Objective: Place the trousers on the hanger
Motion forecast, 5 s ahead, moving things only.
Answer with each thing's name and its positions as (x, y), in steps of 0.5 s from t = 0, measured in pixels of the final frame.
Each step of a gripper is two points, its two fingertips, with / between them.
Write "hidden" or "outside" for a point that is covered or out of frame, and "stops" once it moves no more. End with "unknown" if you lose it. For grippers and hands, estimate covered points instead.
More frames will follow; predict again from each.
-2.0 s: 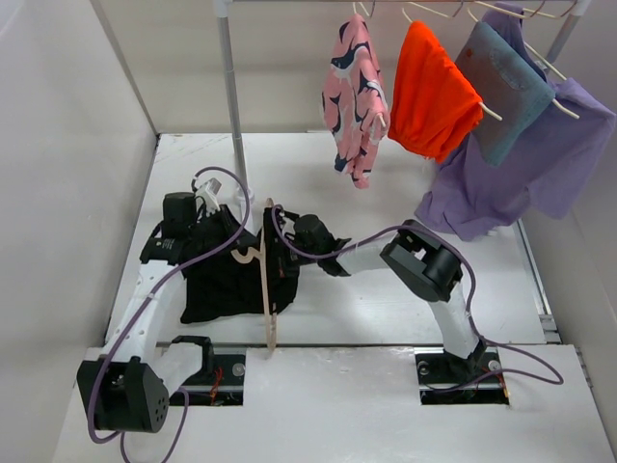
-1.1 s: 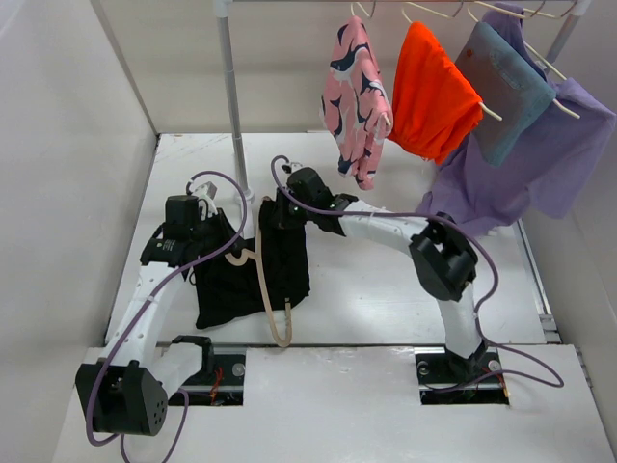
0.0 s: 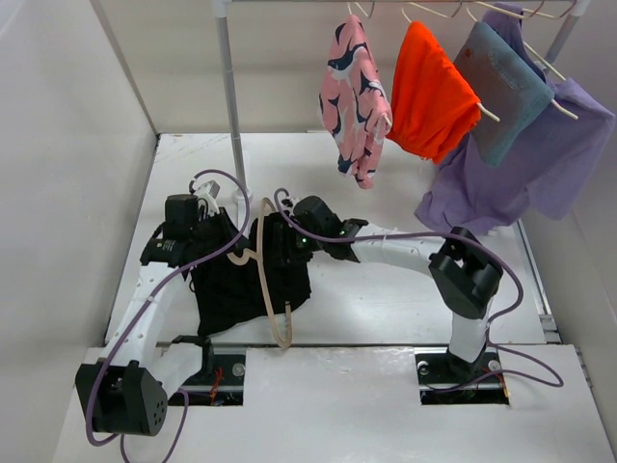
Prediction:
beige plastic hanger: (270, 272) (262, 273) (270, 269) (271, 269) (272, 268) (273, 266) (282, 265) (287, 264) (292, 260) (298, 257) (305, 263)
robot's left gripper: (246, 241)/(247, 241) (250, 238)/(251, 238) (250, 237)/(251, 236) (252, 238)/(253, 238) (253, 236)/(254, 236) (254, 237)/(260, 235) (208, 191)/(233, 189) (244, 247)/(264, 240) (269, 254)/(270, 253) (245, 234)/(246, 234) (233, 250)/(233, 251)
robot's right gripper: (268, 266)/(278, 264) (252, 290)/(254, 290) (265, 282)/(281, 279) (284, 265)/(306, 262) (264, 262)/(284, 257) (260, 264)/(264, 264) (269, 262)/(273, 262) (275, 266)/(278, 266) (277, 265)/(280, 265) (297, 246)/(300, 247) (309, 257)/(311, 258)

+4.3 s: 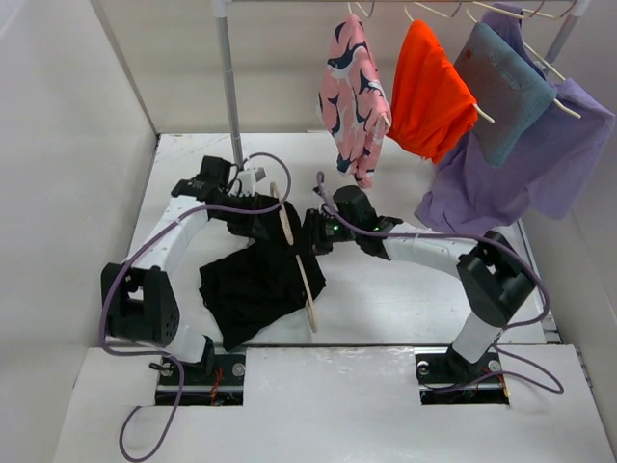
black trousers: (262, 275) (263, 281) (264, 287) (286, 263) (288, 231) (277, 201) (285, 201) (298, 195) (281, 150) (277, 119) (286, 106)
beige plastic hanger: (295, 254) (302, 260) (309, 267) (311, 244) (306, 209) (297, 180) (296, 180) (289, 172) (274, 121) (278, 87) (288, 70)
robot's left gripper: (266, 237)/(266, 237) (243, 246)/(244, 247) (228, 282)/(229, 283) (216, 275)/(227, 287) (238, 205)/(248, 214) (308, 211)/(322, 236) (320, 220)/(330, 226) (317, 217)/(319, 217) (309, 167)/(310, 166) (313, 104)/(314, 102) (322, 89)/(322, 87)
robot's right gripper: (288, 253)/(290, 254) (302, 251)/(304, 252) (315, 257)/(318, 257) (312, 243)/(314, 243) (303, 197)/(306, 197) (294, 171)/(297, 171) (292, 175)/(295, 176) (284, 168)/(287, 168) (293, 146)/(324, 148) (339, 140)/(372, 143) (339, 159)/(373, 161)

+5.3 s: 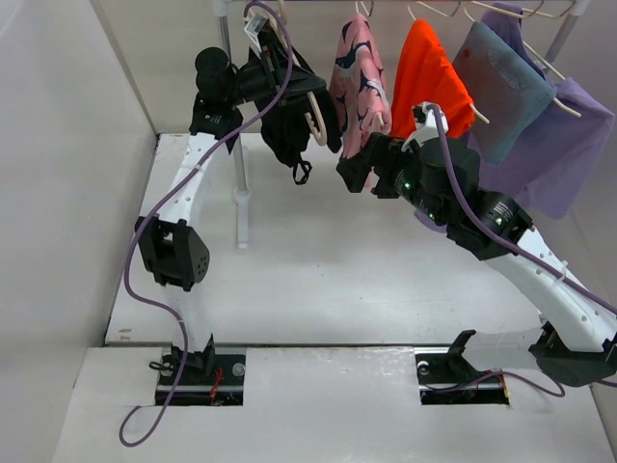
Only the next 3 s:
black trousers: (294, 104) (281, 98) (274, 118) (285, 116) (278, 121) stops
beige plastic hanger: (292, 66) (281, 64) (273, 70) (276, 73) (267, 73) stops
robot's left gripper: (324, 82)/(324, 80) (313, 82)/(313, 77) (303, 118)/(310, 108) (281, 156)/(304, 170) (177, 216)/(219, 221) (165, 238)/(204, 239) (159, 238)/(198, 238)
robot's right gripper: (339, 163)/(374, 166) (336, 167)/(371, 169) (334, 172)/(369, 173) (342, 181)/(376, 181) (389, 244)/(420, 254) (409, 243)/(437, 259) (410, 240)/(438, 256)

